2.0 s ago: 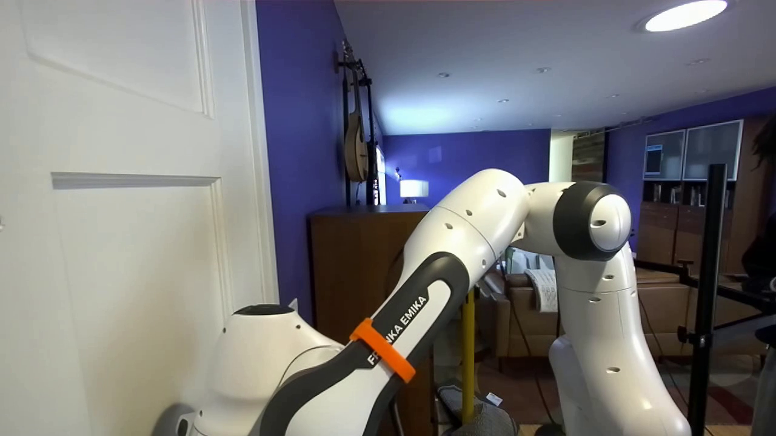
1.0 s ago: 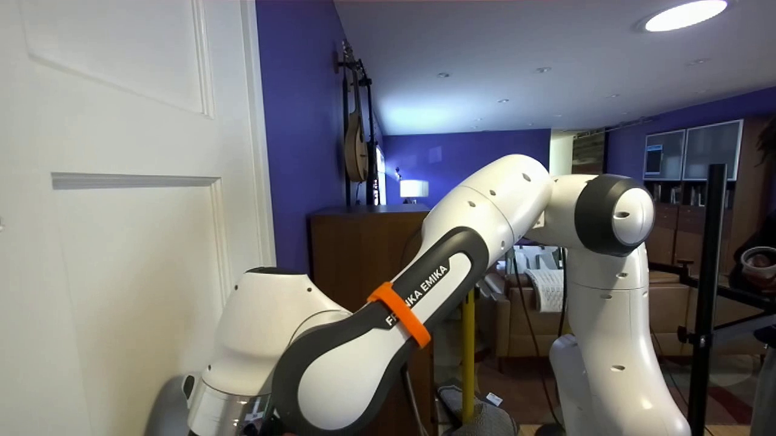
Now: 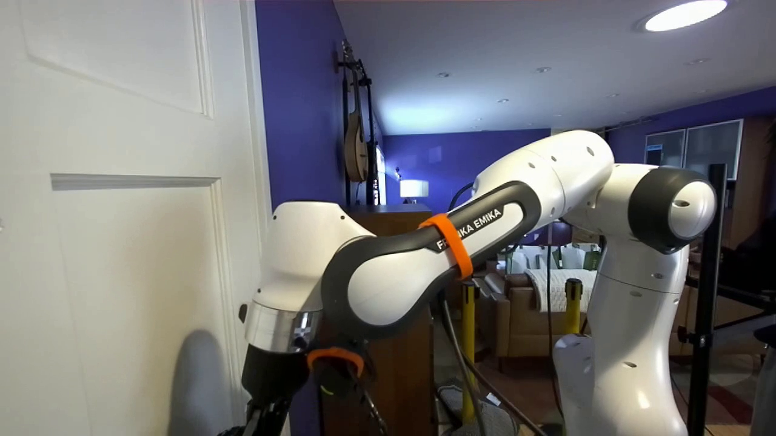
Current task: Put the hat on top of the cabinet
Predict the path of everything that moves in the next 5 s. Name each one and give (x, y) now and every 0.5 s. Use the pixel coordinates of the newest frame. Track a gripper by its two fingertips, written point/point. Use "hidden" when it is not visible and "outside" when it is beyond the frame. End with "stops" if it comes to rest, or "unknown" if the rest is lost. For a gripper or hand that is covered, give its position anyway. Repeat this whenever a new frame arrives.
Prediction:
black and white checkered hat: (234, 434) (255, 432) (278, 428) (305, 419) (341, 385) (346, 377) (360, 320) (362, 269) (364, 245) (365, 223) (367, 203)
gripper: outside outside outside (317, 408)/(314, 410) (361, 348)/(359, 349) (369, 343)/(367, 344) (384, 295)/(382, 295) (384, 252)/(383, 252) (384, 252)/(382, 252) (385, 231)/(383, 230) (386, 191)/(385, 189)

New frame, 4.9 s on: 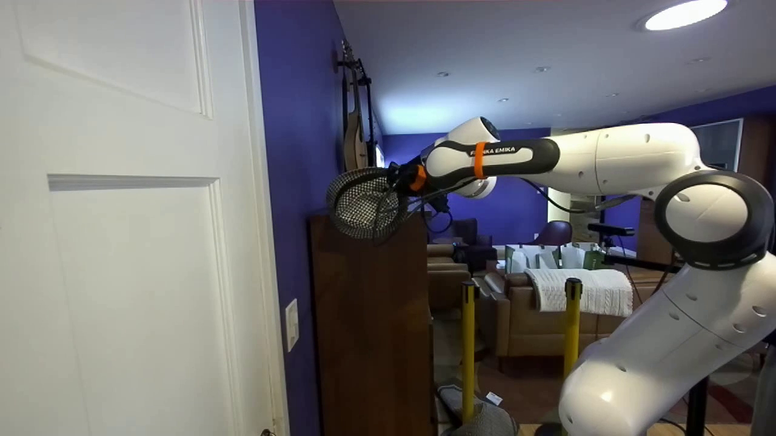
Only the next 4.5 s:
black and white checkered hat: (366, 203) (369, 203) (370, 202) (375, 194) (384, 192) stops
gripper: (386, 193)/(385, 192) (389, 189)/(388, 187) (389, 189)/(388, 187) (396, 185)/(395, 183) (410, 185)/(410, 180) (400, 185)/(400, 166) (385, 174)/(381, 149) (389, 174)/(376, 151) (385, 180)/(361, 163) (374, 181)/(346, 170)

